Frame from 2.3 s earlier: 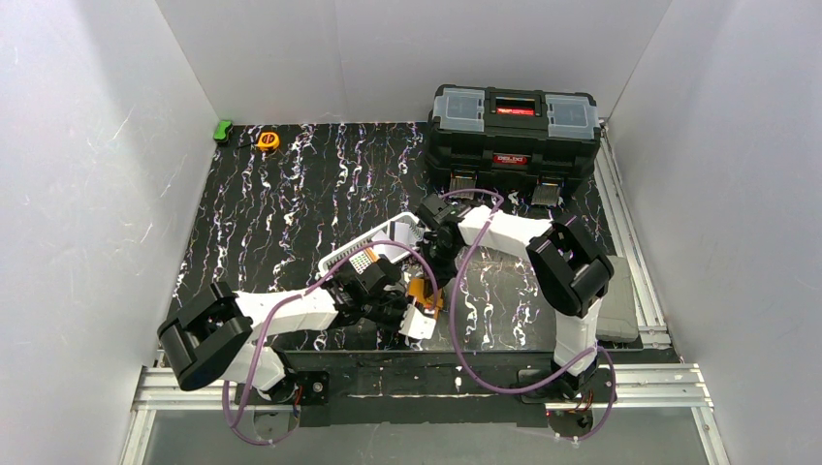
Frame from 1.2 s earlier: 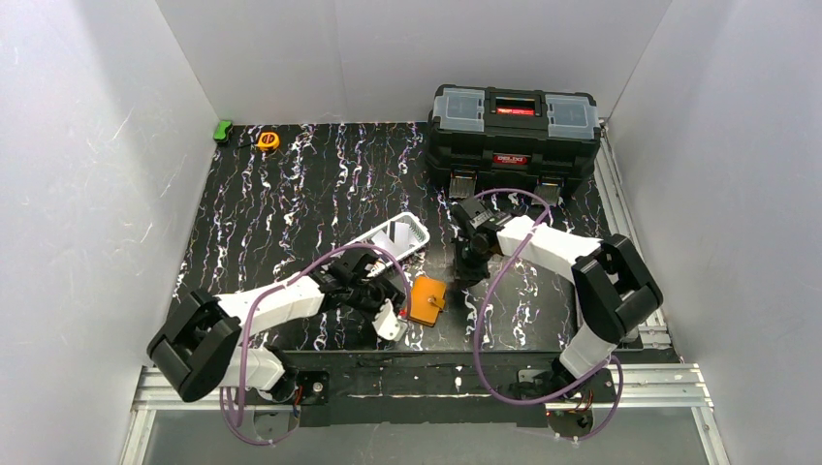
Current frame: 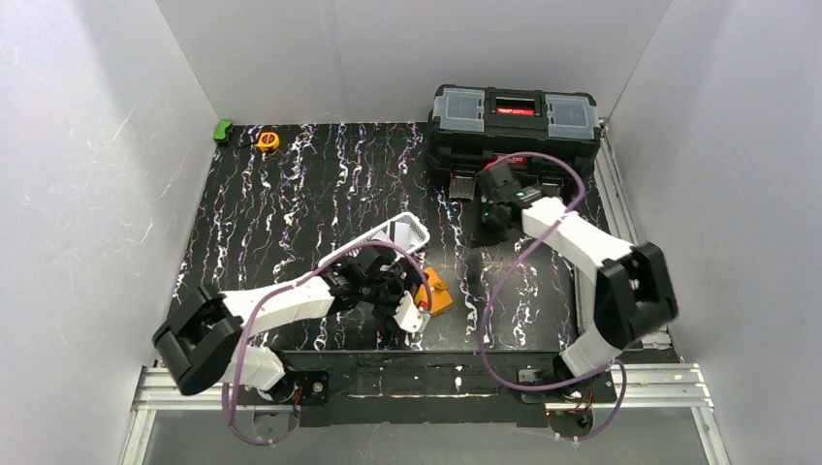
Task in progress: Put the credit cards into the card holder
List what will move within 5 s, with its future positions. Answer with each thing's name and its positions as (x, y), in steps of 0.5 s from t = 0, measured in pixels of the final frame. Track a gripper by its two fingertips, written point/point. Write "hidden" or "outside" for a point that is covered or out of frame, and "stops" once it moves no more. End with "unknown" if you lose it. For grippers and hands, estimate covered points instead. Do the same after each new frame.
left gripper: (424, 276)/(417, 297) (421, 274)/(415, 295) (419, 281)/(413, 302) (417, 289)/(411, 310) (416, 292)/(410, 313) stops
right gripper: (473, 244)/(485, 245) (472, 247)/(485, 249) (455, 264)/(467, 265) (438, 281)/(449, 280) (433, 288)/(442, 286) stops

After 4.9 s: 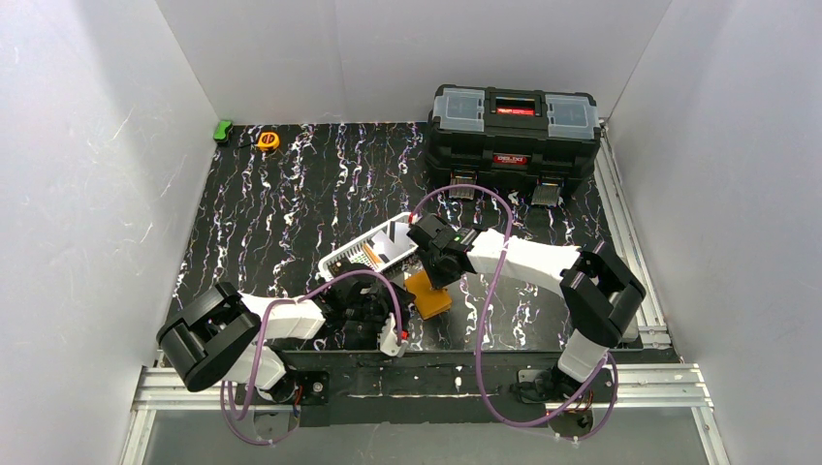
right gripper: (434, 289)/(443, 286) (433, 288)/(442, 286) (432, 288)/(441, 286) (429, 289)/(438, 286) (427, 290)/(436, 286) (423, 288)/(432, 284) (420, 286)/(429, 283) (418, 287)/(427, 283) (416, 288)/(425, 284) stops

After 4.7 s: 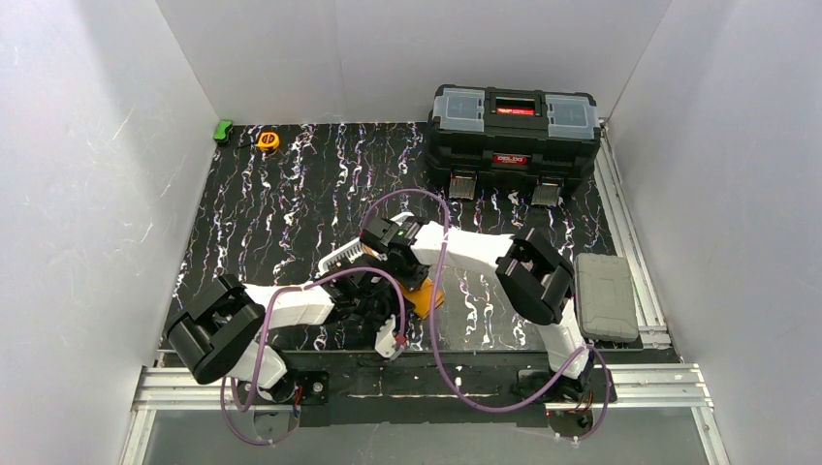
left gripper: (415, 306)/(410, 319) (414, 306)/(409, 319) (404, 296)/(402, 314) (387, 286)/(382, 305) (387, 293)/(381, 310) (396, 303)/(390, 320) (399, 303)/(392, 320) stops

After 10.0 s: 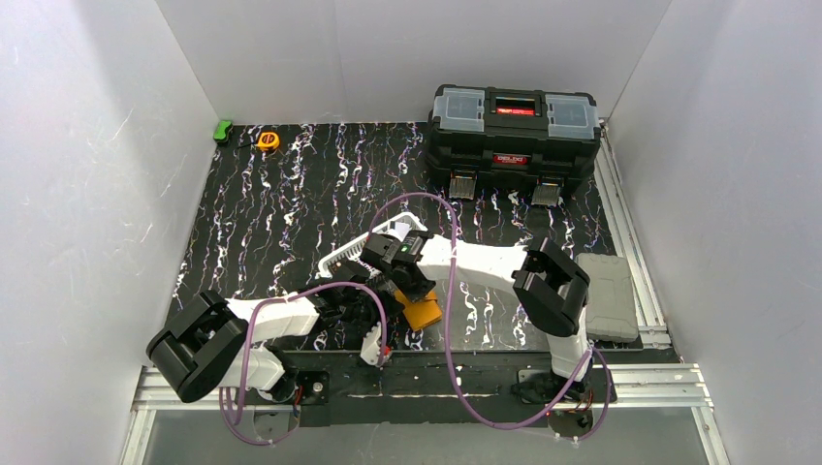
left gripper: (405, 306)/(396, 322) (405, 306)/(396, 322) (406, 307)/(396, 324) (406, 307)/(396, 324) (406, 307)/(396, 324) (406, 307)/(396, 324) (406, 307)/(396, 324) (407, 308)/(397, 324) (411, 303)/(403, 319) (415, 289)/(410, 307) (376, 281)/(368, 300)
right gripper: (415, 302)/(424, 298) (416, 300)/(425, 296) (416, 301)/(425, 297) (414, 302)/(423, 298) (414, 304)/(423, 300) (414, 304)/(423, 301) (413, 305)/(423, 301) (412, 307)/(423, 303) (417, 311)/(427, 308) (422, 313)/(433, 311) (419, 322)/(430, 319)

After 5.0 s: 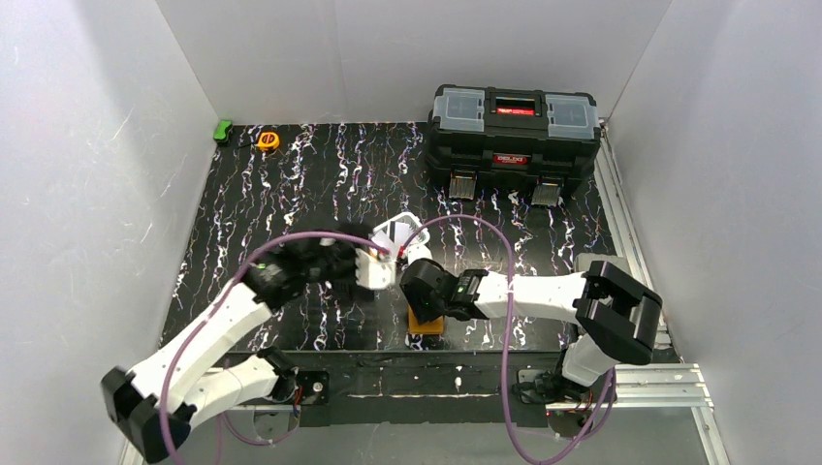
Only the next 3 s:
left gripper: (372, 280)/(365, 299) (338, 211)/(315, 240) (292, 179)/(286, 220) (287, 204)/(287, 242) (283, 201)/(290, 238) (290, 220)/(301, 254) (308, 226)/(313, 259)
right gripper: (419, 322)/(430, 320) (392, 299)/(406, 306) (473, 227)/(498, 231) (533, 224)/(550, 248) (544, 222)/(560, 246) (539, 241)/(558, 262) (538, 245)/(557, 263)

